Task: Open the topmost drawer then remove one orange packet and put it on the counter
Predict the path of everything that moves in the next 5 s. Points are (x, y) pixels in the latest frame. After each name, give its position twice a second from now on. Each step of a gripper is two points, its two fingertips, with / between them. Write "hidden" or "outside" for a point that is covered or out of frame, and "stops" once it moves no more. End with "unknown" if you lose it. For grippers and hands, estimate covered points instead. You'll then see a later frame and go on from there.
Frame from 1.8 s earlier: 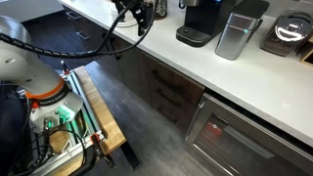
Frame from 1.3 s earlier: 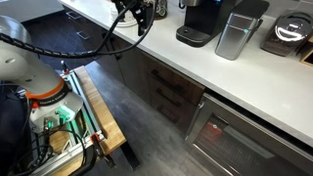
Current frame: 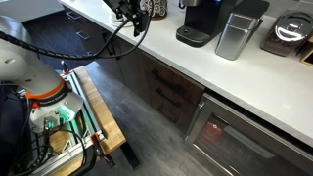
gripper: (136, 36)/(121, 20) (138, 47)/(129, 31) (139, 52)/(131, 36) (139, 52)/(131, 36) (140, 62)/(135, 46) (148, 73)/(148, 58) (153, 76)/(153, 62) (152, 79)/(153, 64) (153, 86)/(156, 72) (156, 90)/(161, 77) (157, 92)/(163, 80)

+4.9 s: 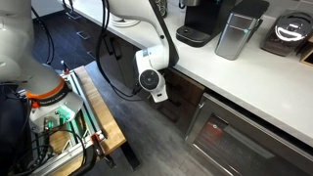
dark wooden drawer: (172, 78) (171, 80) (169, 82) (167, 84) stops
gripper: (157, 92)/(163, 79) (155, 96)/(162, 84) (151, 99)/(159, 87) (145, 103)/(154, 91) (143, 106)/(152, 94) (149, 105)/(156, 90) (156, 94)/(157, 76) (162, 81)/(159, 63) (162, 73)/(155, 58) (159, 67)/(147, 56) (157, 70)/(145, 61)

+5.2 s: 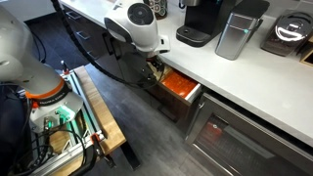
gripper: (158, 70)/(145, 61) (169, 78)/(156, 69) (178, 86)/(165, 78) (182, 92)/(170, 84) (182, 92)/(174, 87) (183, 92)/(178, 88) (184, 91)/(181, 89) (184, 92)/(184, 92) (186, 91)/(186, 91) (186, 95)/(186, 95) (181, 99)/(181, 99)

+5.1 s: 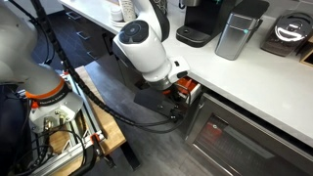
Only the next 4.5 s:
orange packet: (188, 88) (185, 90) (179, 83) (175, 60) (171, 37) (170, 39) hidden (175, 46) stops
gripper: (178, 103)/(177, 103) (170, 111)/(170, 111) (169, 102)/(169, 102) (173, 74)/(172, 74) (169, 50)/(169, 50) (164, 41)/(164, 41) (163, 42)/(163, 42) (167, 43)/(163, 45) (174, 44)/(161, 48) (173, 51)/(156, 49)

